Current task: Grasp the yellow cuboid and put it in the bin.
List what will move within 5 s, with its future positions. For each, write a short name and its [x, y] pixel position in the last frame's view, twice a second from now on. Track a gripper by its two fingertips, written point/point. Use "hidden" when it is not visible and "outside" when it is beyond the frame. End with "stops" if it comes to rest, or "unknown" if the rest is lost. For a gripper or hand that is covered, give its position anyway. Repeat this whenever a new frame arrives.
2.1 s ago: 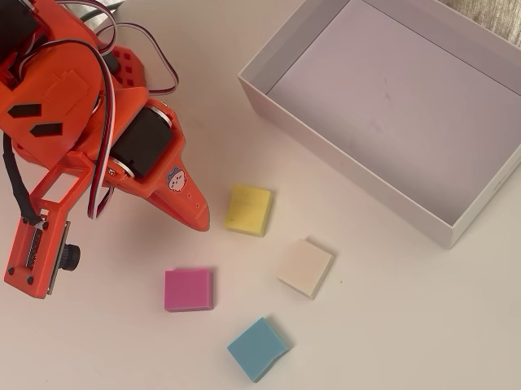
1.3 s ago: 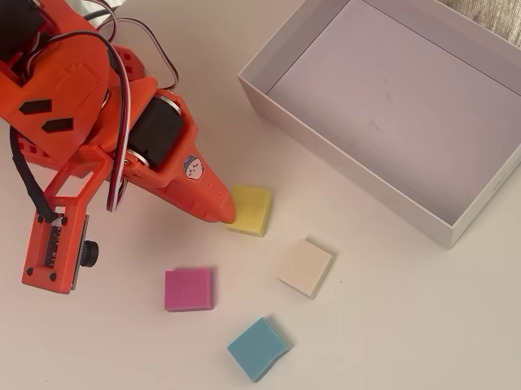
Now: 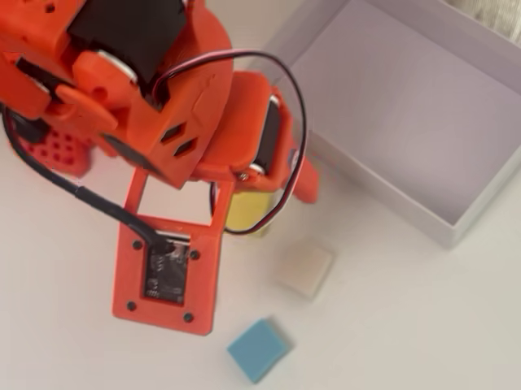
yellow cuboid: [249, 210] [248, 210] [242, 211] [239, 212] [330, 190] [384, 84] [376, 48] [371, 73] stops
gripper: [244, 187]/[302, 196] [233, 208]/[282, 207] [217, 214]/[264, 215] [230, 223]/[251, 222] [316, 240]/[340, 235] [415, 38]/[433, 14] [332, 96]/[355, 76] [436, 77]/outside [260, 230]/[293, 219] [210, 241]/[248, 267] [205, 235]/[205, 235]

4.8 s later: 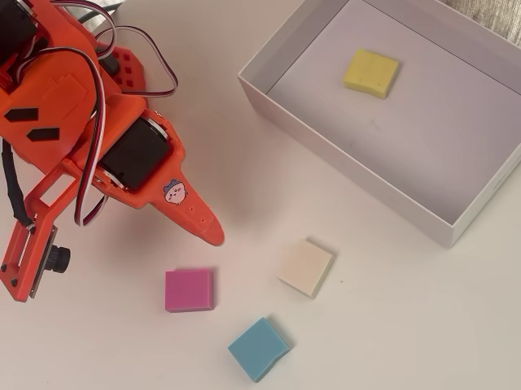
gripper: [208, 237]/[221, 246] [205, 235]/[205, 235] stops

